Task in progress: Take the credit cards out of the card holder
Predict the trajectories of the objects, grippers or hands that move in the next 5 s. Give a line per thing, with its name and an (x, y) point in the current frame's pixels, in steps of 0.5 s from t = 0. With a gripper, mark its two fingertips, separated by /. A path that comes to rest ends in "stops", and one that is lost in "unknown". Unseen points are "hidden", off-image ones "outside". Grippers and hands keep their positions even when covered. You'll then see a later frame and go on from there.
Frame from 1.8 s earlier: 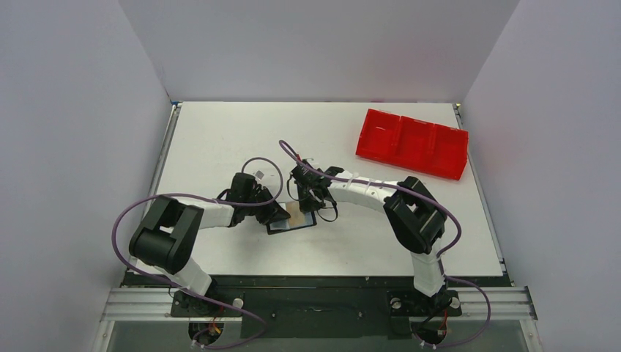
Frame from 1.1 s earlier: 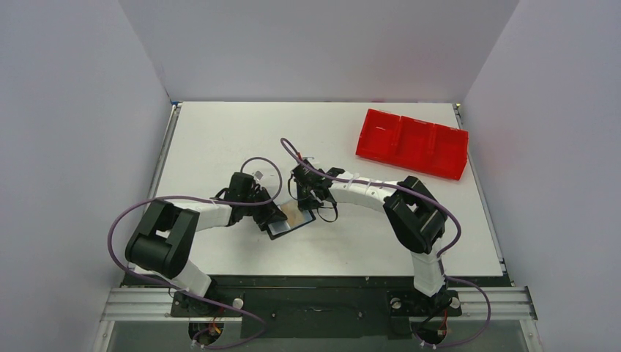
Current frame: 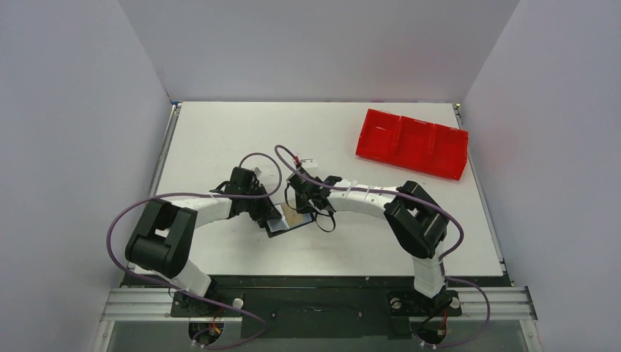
robot's right gripper: (301, 210)/(301, 210) (300, 212)/(300, 212) (299, 213)/(299, 213) (299, 212)/(299, 212) (298, 215)/(298, 215) (294, 208)/(301, 208) (305, 211)/(312, 212) (303, 211)/(309, 212) (300, 212)/(308, 213) (302, 212)/(305, 213) (289, 204)/(294, 205)

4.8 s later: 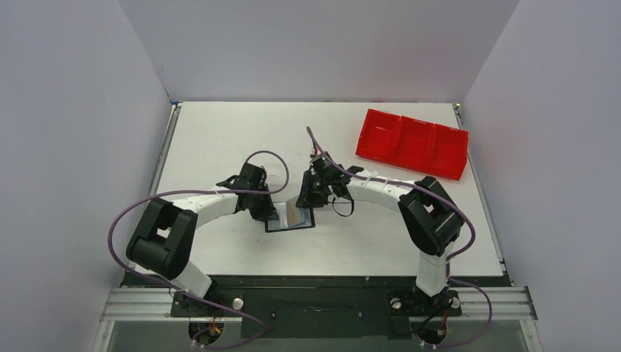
robot's left gripper: (278, 217)/(278, 217) (275, 219)/(275, 219) (261, 217)/(262, 217) (271, 216)/(272, 216) (274, 214)/(275, 214) stops
robot's right gripper: (296, 206)/(299, 206) (275, 201)/(283, 203) (270, 208)/(279, 209) (291, 207)/(295, 208) (290, 204)/(292, 205) (292, 210)/(294, 210) (291, 208)/(291, 209) (291, 207)/(291, 208) (291, 210)/(293, 210) stops

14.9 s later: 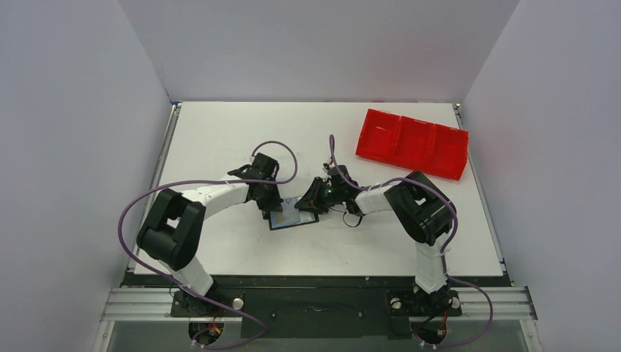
silver credit card: (293, 211) (294, 211) (299, 210) (305, 208) (307, 203) (306, 189) (302, 180) (304, 178) (309, 177) (330, 156) (372, 130)
robot's left gripper: (281, 209)/(281, 209) (281, 209)/(281, 209) (281, 209)/(281, 209) (280, 208)/(280, 208) (277, 198)/(283, 196) (286, 191)/(295, 188) (294, 186)/(299, 181) (301, 180)/(301, 180) (303, 179)/(303, 178) (283, 186)/(291, 181) (279, 187)/(288, 184)
robot's right gripper: (295, 207)/(297, 208) (297, 207)/(297, 207) (305, 206)/(305, 206) (312, 204)/(312, 204) (313, 197)/(313, 197) (314, 186)/(314, 186) (307, 174)/(307, 174) (306, 171)/(309, 177) (306, 172)/(306, 172) (329, 153)/(329, 153) (377, 126)/(377, 126)

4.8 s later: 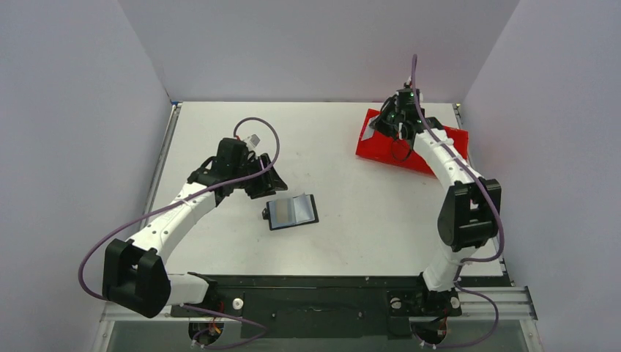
robot's left gripper: (277, 191)/(286, 187) (279, 189)/(289, 186) (278, 188)/(288, 185) (278, 187)/(288, 184) (272, 201)/(282, 198) (261, 206)/(272, 202) (248, 214)/(259, 209) (247, 213)/(258, 208) (249, 217)/(260, 212) (264, 216)/(274, 212) (278, 212)/(286, 209)
robot's right gripper: (370, 125)/(370, 125) (379, 125)/(379, 125) (375, 129)/(378, 131) (373, 126)/(384, 133) (368, 118)/(385, 126) (306, 187)/(322, 189) (283, 207)/(298, 206) (279, 210)/(294, 209) (286, 210)/(288, 210) stops

